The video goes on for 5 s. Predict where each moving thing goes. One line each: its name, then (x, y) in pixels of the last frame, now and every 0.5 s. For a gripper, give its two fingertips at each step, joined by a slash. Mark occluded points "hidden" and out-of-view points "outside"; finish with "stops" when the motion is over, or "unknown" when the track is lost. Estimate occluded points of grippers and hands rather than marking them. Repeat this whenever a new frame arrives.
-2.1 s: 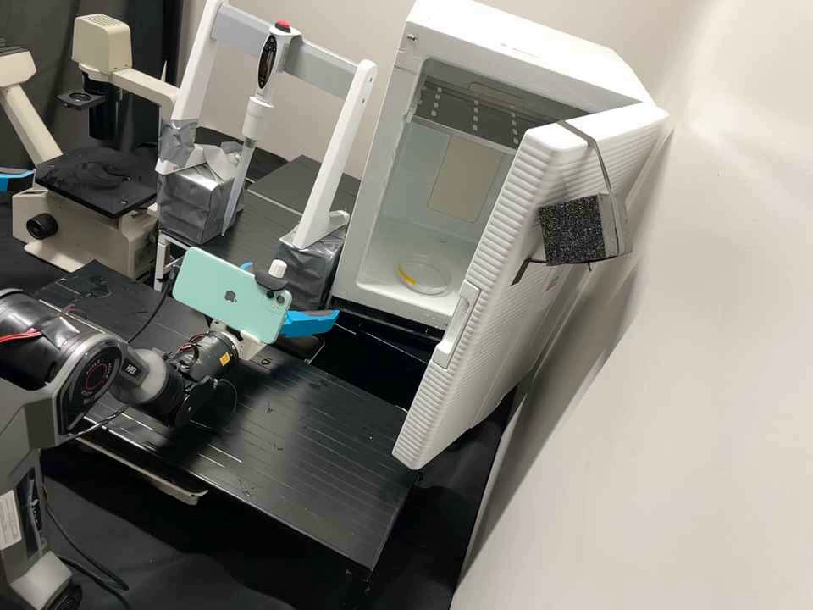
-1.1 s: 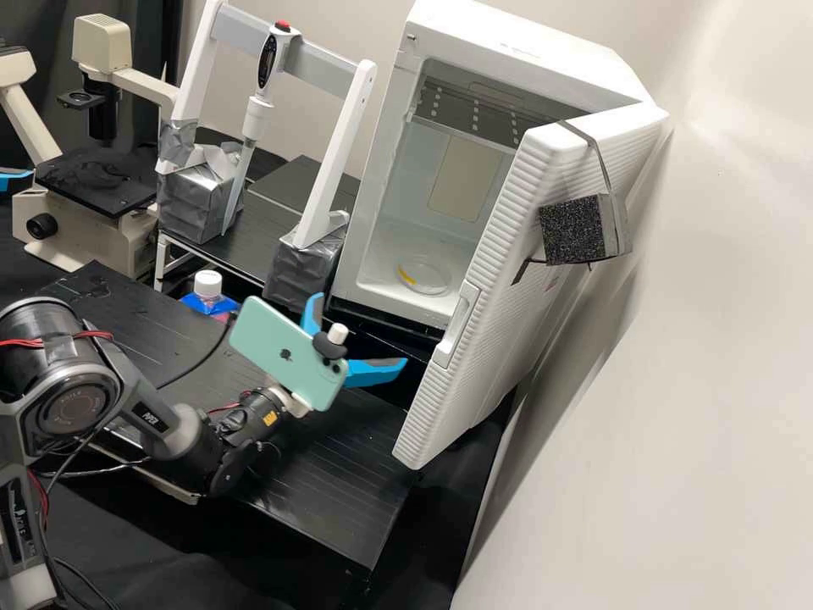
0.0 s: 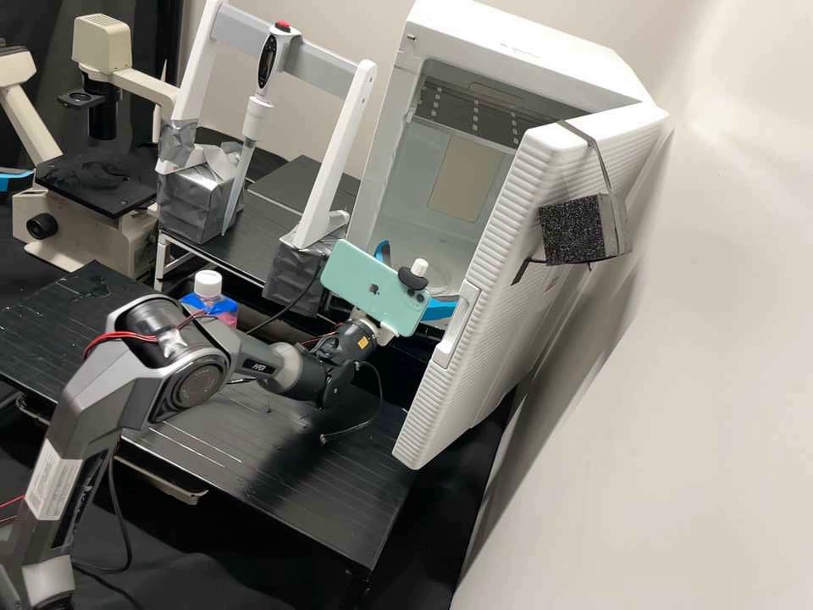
robot's right gripper: (468, 301)/(389, 246) (472, 289)/(391, 240) (461, 300)/(381, 255) (471, 300)/(393, 255) (462, 287)/(417, 262) (462, 284)/(415, 261) (459, 287)/(413, 265) (476, 288)/(430, 259) (480, 281)/(434, 251) (469, 271)/(423, 244) (455, 276)/(410, 253)

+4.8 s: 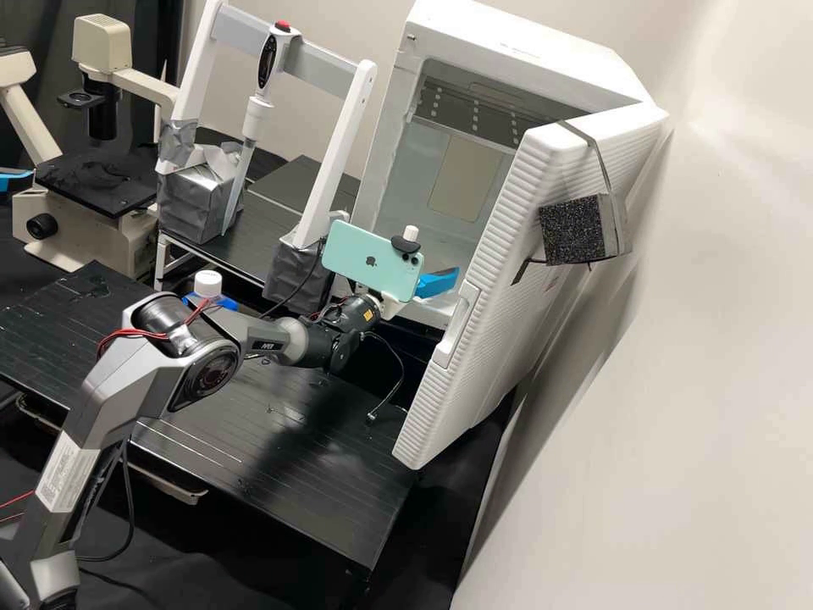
clear petri dish: (424, 274) (424, 274) (424, 274) (424, 274) (426, 275) (432, 276) (438, 277) (389, 305) (283, 304) (197, 275) (159, 260)
robot's right gripper: (455, 268)/(409, 245) (476, 294)/(397, 253) (471, 294)/(392, 251) (453, 280)/(407, 255) (455, 281)/(409, 256) (457, 283)/(411, 258) (476, 291)/(428, 261) (441, 322)/(390, 285) (323, 326)/(265, 300) (234, 279)/(166, 266) (202, 264)/(129, 256)

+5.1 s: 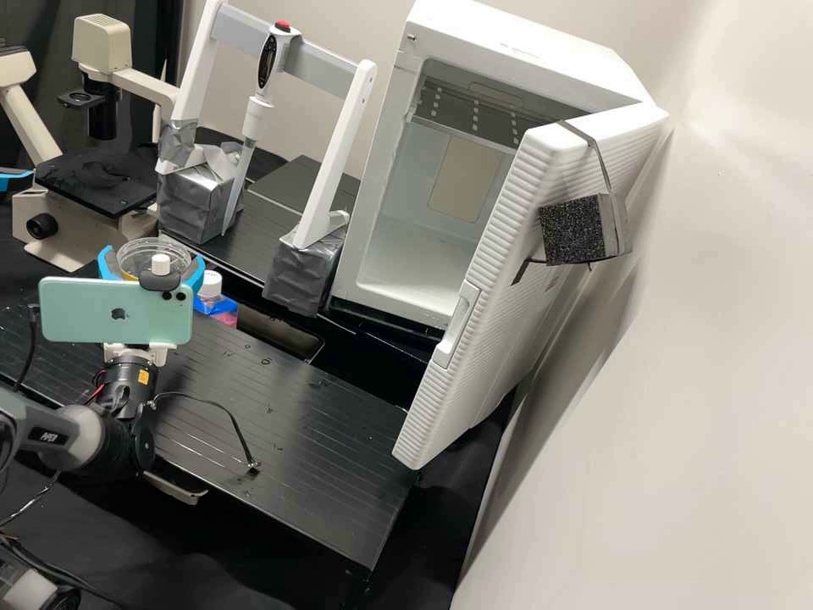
clear petri dish: (152, 258) (135, 233) hidden hidden hidden hidden hidden hidden hidden hidden hidden
robot's right gripper: (197, 263)/(124, 255) (179, 236)/(106, 230) (154, 201)/(84, 195) (122, 176)/(53, 173) (109, 162)/(43, 162) (118, 157)/(55, 157) (122, 159)/(62, 158) (124, 160)/(65, 159) (119, 154)/(61, 157) (128, 154)/(72, 157) (150, 156)/(53, 161)

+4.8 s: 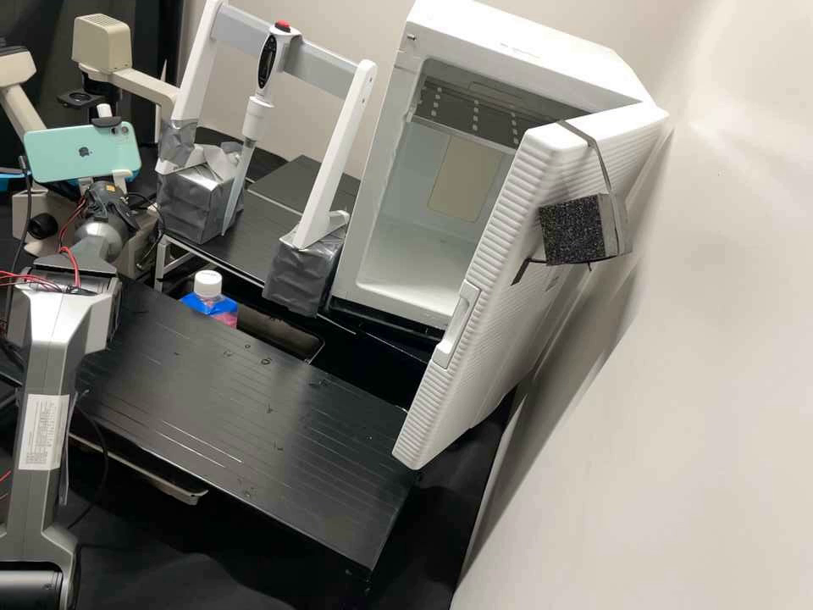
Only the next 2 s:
robot's right gripper: (150, 156)/(53, 161) (153, 156)/(56, 161) (154, 163)/(55, 167) (134, 147)/(25, 150) (183, 153)/(61, 149)

